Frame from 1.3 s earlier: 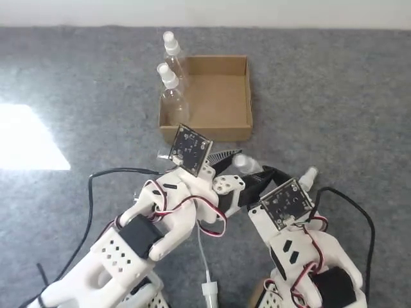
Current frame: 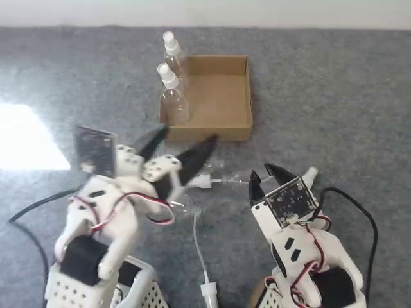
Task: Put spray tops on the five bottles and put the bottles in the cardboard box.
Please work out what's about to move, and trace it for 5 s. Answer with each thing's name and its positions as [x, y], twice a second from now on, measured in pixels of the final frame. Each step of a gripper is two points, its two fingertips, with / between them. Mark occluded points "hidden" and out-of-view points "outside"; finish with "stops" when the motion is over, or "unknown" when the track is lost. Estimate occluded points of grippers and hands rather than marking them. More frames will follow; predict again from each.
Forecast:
white spray top with curved tube: [210, 182] [210, 182] [210, 182] [210, 182] [210, 182] [210, 182] [210, 185] [210, 189] [210, 189] [210, 192] [204, 190]
left gripper: [168, 126]/[217, 135] [142, 133]/[189, 135] [116, 139]/[161, 135] [91, 146]/[133, 134] stops
right gripper: [252, 171]/[265, 164] [246, 172]/[258, 163] [239, 172]/[252, 163] [232, 173]/[245, 163] [234, 179]/[246, 163] [236, 184]/[246, 163] [237, 192]/[247, 167] [238, 200]/[247, 172] [243, 204]/[251, 175] [245, 205]/[252, 176] [240, 201]/[250, 172]

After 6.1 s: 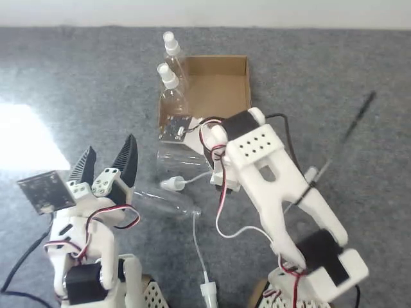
clear plastic bottle: hidden hidden [235, 172] [273, 164] [330, 161] [350, 161] [360, 161] [363, 162] stops
white spray top with tube: [301, 188] [301, 188] [301, 188] [301, 188] [301, 188] hidden hidden hidden hidden hidden [208, 182]
white spray top with curved tube: [185, 180] [190, 180] [196, 179] stops
left gripper: [91, 146]/[132, 134] [97, 145]/[139, 137] [103, 144]/[146, 139] [127, 148]/[169, 157] [186, 160]/[220, 176] [222, 174]/[250, 194] [251, 189]/[273, 213] [267, 196]/[283, 216] [276, 198]/[284, 208] [255, 194]/[262, 203] [214, 186]/[222, 195]
right gripper: [225, 184]/[243, 159] [227, 184]/[246, 160] [228, 184]/[250, 161] [256, 168]/[287, 153] [312, 152]/[346, 151] [333, 149]/[367, 153] [344, 148]/[378, 156] [349, 148]/[382, 157] stops

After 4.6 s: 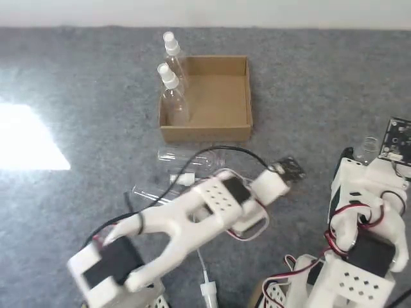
clear plastic bottle: [363, 162] [363, 162] [363, 162] [363, 162] [363, 162] [363, 162] [363, 162] [363, 162] [363, 162] [363, 162] [332, 160]
white spray top with tube: hidden [208, 182] [211, 198] [211, 198] [211, 198] [213, 197] [218, 193] [215, 186] [197, 175] [180, 164] [129, 160]
left gripper: [250, 193]/[258, 201] [205, 184]/[213, 193] [184, 194]/[200, 216] [198, 180]/[215, 205] [209, 171]/[231, 191] [215, 175]/[231, 192] [222, 180]/[231, 193] [219, 173]/[228, 182] [200, 157]/[213, 164] [182, 141]/[197, 145] [124, 140]/[147, 143]
right gripper: [349, 148]/[382, 157] [349, 148]/[382, 157] [349, 148]/[382, 157] [349, 148]/[383, 157] [349, 148]/[383, 157] [349, 148]/[383, 157] [349, 148]/[383, 157] [349, 148]/[383, 157] [349, 148]/[383, 157] [349, 148]/[383, 157] [316, 148]/[350, 150]

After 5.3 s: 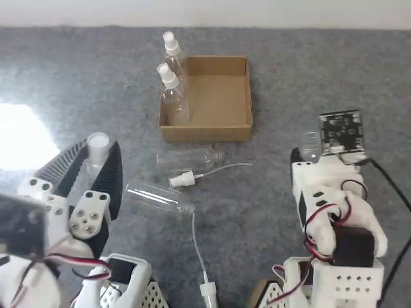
clear plastic bottle: [313, 158] [294, 167] [275, 175] [258, 183] [250, 186] [243, 189] [240, 189] [239, 188] [239, 188] [237, 189] [235, 191]
white spray top with tube: [98, 157] [115, 148] [132, 139] [149, 132] [164, 132] [179, 132] [182, 132] [171, 142] [195, 150] [193, 149] [191, 149]
left gripper: [89, 139]/[116, 141] [100, 131]/[128, 130] [111, 123]/[140, 120] [124, 116]/[153, 111] [142, 115]/[170, 112] [160, 113]/[187, 113] [163, 112]/[190, 114] [148, 124]/[177, 126] [180, 130]/[205, 135] [176, 129]/[203, 134] [171, 128]/[200, 133]
right gripper: [296, 148]/[330, 146] [274, 159]/[306, 150] [252, 169]/[281, 154] [232, 178]/[260, 158] [223, 181]/[250, 161] [215, 185]/[240, 163] [212, 184]/[236, 164] [211, 184]/[234, 163] [211, 184]/[235, 162] [208, 185]/[232, 164] [206, 187]/[230, 165]

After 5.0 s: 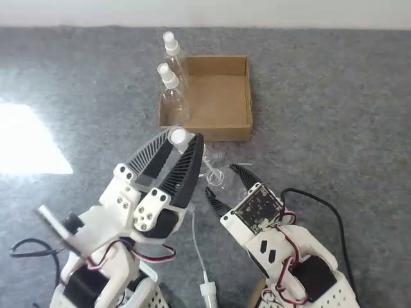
clear plastic bottle: [235, 191] [235, 191] [235, 191] [235, 191] [235, 187] [235, 185] [235, 183] [237, 181] [247, 175] [259, 168] [269, 164]
white spray top with tube: [191, 149] [181, 148] [190, 148] [204, 153] [208, 157] [213, 160] [218, 163] [225, 166] [235, 163] [251, 155] [264, 148]
left gripper: [171, 128]/[200, 133] [161, 130]/[191, 134] [171, 128]/[200, 133] [189, 134]/[214, 139] [195, 136]/[218, 143] [201, 139]/[223, 147] [207, 143]/[228, 151] [212, 147]/[234, 157] [211, 151]/[241, 167] [176, 139]/[211, 153] [116, 129]/[152, 127]
right gripper: [206, 187]/[230, 165] [206, 187]/[230, 165] [206, 187]/[230, 165] [206, 187]/[230, 165] [206, 184]/[230, 162] [207, 181]/[232, 159] [208, 178]/[233, 157] [210, 175]/[236, 154] [219, 168]/[248, 149] [233, 159]/[265, 144] [247, 151]/[278, 141]

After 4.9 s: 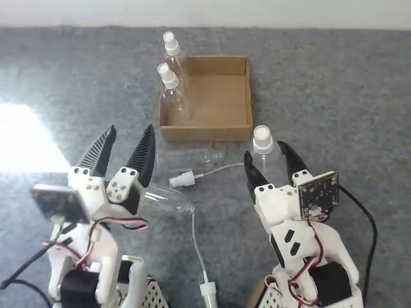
clear plastic bottle: [269, 164] [269, 164] [270, 144] [258, 116] [243, 98] [231, 86] [222, 78] [217, 74] [213, 71] stops
white spray top with tube: [264, 148] [264, 148] [265, 129] [254, 99] [238, 79] [227, 69] [218, 61] [214, 57] [211, 54] [211, 54] [215, 52]
left gripper: [114, 125]/[152, 124] [123, 144]/[155, 141] [118, 147]/[149, 144] [114, 147]/[143, 142] stops
right gripper: [247, 151]/[278, 141] [247, 151]/[277, 141] [246, 129]/[279, 118] [235, 101]/[268, 90] [223, 84]/[254, 75] [213, 75]/[243, 68] [206, 67]/[233, 62] [202, 62]/[228, 59] [198, 58]/[223, 56] [199, 58]/[224, 55] [202, 58]/[228, 55]

